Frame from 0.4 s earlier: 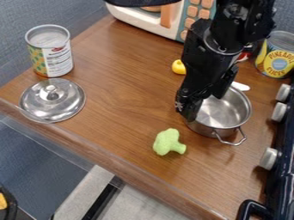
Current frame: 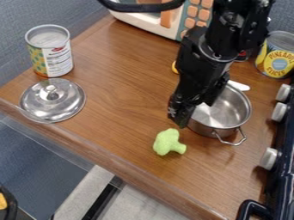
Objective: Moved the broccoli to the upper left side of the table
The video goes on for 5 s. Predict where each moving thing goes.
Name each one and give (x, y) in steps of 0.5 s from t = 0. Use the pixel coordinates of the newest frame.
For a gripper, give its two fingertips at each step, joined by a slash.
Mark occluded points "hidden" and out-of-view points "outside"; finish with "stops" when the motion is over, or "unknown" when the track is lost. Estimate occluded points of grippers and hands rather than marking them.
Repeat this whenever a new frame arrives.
green toy broccoli: (169, 142) (169, 142) (169, 142) (171, 142) (160, 106) (143, 43) (124, 28) (107, 35) (103, 35) (99, 36) (96, 36)
black robot gripper: (182, 127)/(209, 105) (173, 145)/(199, 121) (164, 163)/(188, 137) (166, 165)/(183, 142) (154, 127)/(170, 105) (139, 61)/(151, 41) (119, 43)/(127, 26) (103, 47)/(111, 30) (97, 39)/(106, 22) (91, 30)/(100, 13) (88, 24)/(97, 8)

